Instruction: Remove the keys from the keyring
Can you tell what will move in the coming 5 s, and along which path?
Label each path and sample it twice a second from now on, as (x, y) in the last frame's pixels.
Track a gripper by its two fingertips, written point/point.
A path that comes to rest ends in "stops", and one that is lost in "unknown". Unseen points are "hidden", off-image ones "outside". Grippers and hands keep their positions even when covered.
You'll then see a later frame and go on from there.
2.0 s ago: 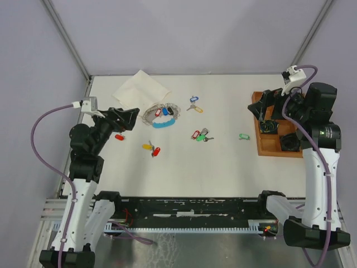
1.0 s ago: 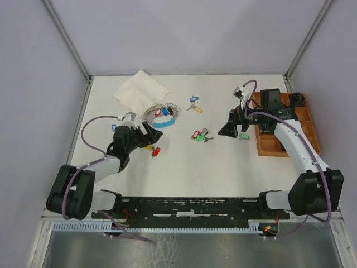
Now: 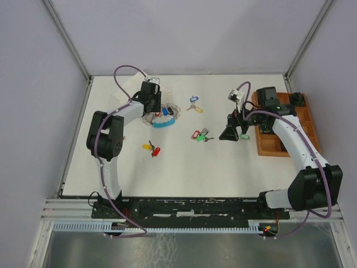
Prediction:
robot's left gripper: (153, 108)/(159, 109) (154, 110)/(161, 111) (160, 103)/(164, 103) (177, 108)/(181, 109) (179, 106)/(183, 107) (180, 108)/(185, 109) (177, 110)/(182, 111) (169, 118)/(176, 120) (164, 120)/(169, 120) (167, 122)/(172, 121) (168, 123)/(171, 123)

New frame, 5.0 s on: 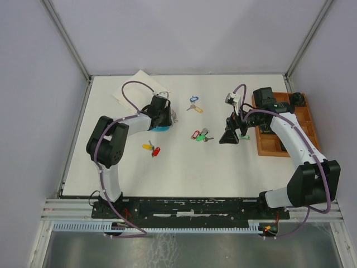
large metal keyring with blue handle and tagged keys: (160, 118) (160, 118) (166, 115) (188, 117) (196, 117) (194, 115) (198, 114) (205, 114) (210, 116) (209, 112) (209, 116)
robot's left gripper: (168, 123)/(171, 123) (172, 123)/(172, 123) (179, 113)/(179, 113) (192, 108)/(192, 108) (195, 103)/(195, 103) (196, 103)/(196, 103) (200, 108)/(200, 108) (210, 100)/(210, 100) (219, 101)/(219, 101) (215, 99)/(215, 99) (207, 100)/(207, 100)
robot's right gripper: (220, 141)/(225, 130) (220, 141)/(225, 130) (211, 142)/(217, 134) (197, 132)/(205, 124) (197, 130)/(206, 121) (197, 130)/(203, 122) (197, 130)/(205, 121) (196, 130)/(207, 118) (199, 125)/(212, 113) (200, 132)/(207, 116) (210, 140)/(213, 125)

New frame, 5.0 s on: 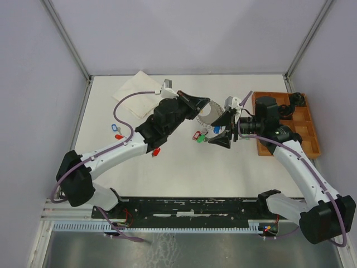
large metal keyring with blue handle and tagged keys: (210, 115) (206, 121) (204, 127) (205, 131) (204, 131) (205, 137) (206, 145) (207, 150) (200, 145) (193, 131) (195, 124)
robot's left gripper: (208, 99)/(208, 99) (204, 106)/(204, 106) (208, 112)/(208, 112) (211, 115)/(211, 115) (210, 116)/(210, 116) (198, 118)/(206, 119) (179, 135)/(191, 147) (195, 143)/(200, 151) (199, 145)/(199, 145) (185, 131)/(185, 131) (193, 123)/(193, 123)
robot's right gripper: (209, 140)/(211, 125) (214, 129)/(223, 114) (208, 128)/(217, 115) (207, 130)/(212, 119) (208, 130)/(209, 128) (209, 134)/(209, 132) (211, 141)/(210, 140) (213, 148)/(213, 147) (216, 144)/(214, 135) (214, 148)/(216, 132) (201, 144)/(205, 126)

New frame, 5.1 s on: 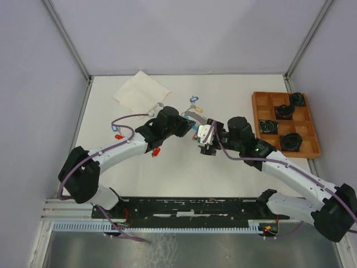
large metal keyring with blue handle and tagged keys: (196, 123) (199, 123) (204, 126) (204, 137) (205, 151) (204, 156) (201, 153) (196, 147) (191, 141) (190, 134) (190, 131)
robot's left gripper: (194, 123)/(194, 123) (195, 123)/(195, 123) (187, 128)/(190, 116) (165, 139)/(174, 142) (176, 137)/(185, 154) (193, 142)/(196, 155) (198, 150)/(199, 155) (196, 151)/(196, 151) (184, 138)/(184, 138) (185, 128)/(185, 128) (184, 125)/(184, 125)
robot's right gripper: (199, 144)/(203, 126) (200, 129)/(200, 128) (208, 127)/(208, 127) (210, 130)/(210, 130) (206, 146)/(206, 146) (207, 149)/(207, 149) (207, 149)/(207, 149) (208, 153)/(207, 140) (213, 155)/(210, 138) (205, 156)/(204, 145) (202, 154)/(201, 142)

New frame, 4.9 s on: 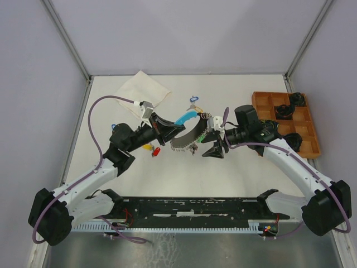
large metal keyring with blue handle and tagged keys: (190, 131) (190, 127) (189, 127) (189, 127) (189, 127) (188, 125) (185, 122) (184, 119) stops
robot's left gripper: (184, 126)/(184, 126) (183, 122)/(183, 122) (182, 121)/(182, 121) (182, 122)/(182, 122) (181, 123)/(181, 123) (180, 121)/(180, 121) (175, 117)/(175, 117) (175, 115)/(175, 115) stops
robot's right gripper: (202, 154)/(202, 142) (200, 156)/(199, 144) (198, 151)/(198, 142) (197, 147)/(197, 141) (196, 146)/(197, 140) (196, 143)/(197, 138) (195, 144)/(196, 136) (194, 140)/(196, 133) (195, 137)/(197, 132) stops

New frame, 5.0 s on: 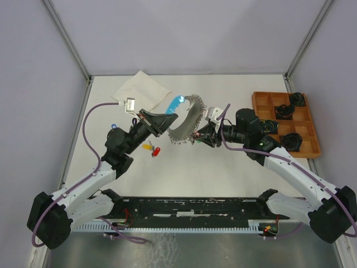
large metal keyring with blue handle and tagged keys: (186, 118) (186, 119) (187, 119) (188, 119) (189, 118) (186, 117) (183, 118) (183, 127) (185, 138) (189, 151) (195, 157)
robot's left gripper: (177, 114)/(177, 114) (177, 114)/(177, 114) (178, 115)/(178, 115) (179, 114)/(179, 114) (180, 113)/(180, 113) (178, 112)/(178, 112) (172, 112)/(172, 112) (175, 122)/(175, 122) (179, 133)/(179, 133) (171, 139)/(174, 141) (168, 143)/(173, 150)
robot's right gripper: (196, 137)/(198, 132) (197, 135)/(199, 129) (196, 137)/(198, 131) (194, 135)/(196, 131) (193, 136)/(193, 133) (192, 137)/(192, 137) (198, 135)/(198, 135) (202, 141)/(202, 141) (204, 148)/(204, 148) (204, 149)/(204, 149) (206, 152)/(206, 152)

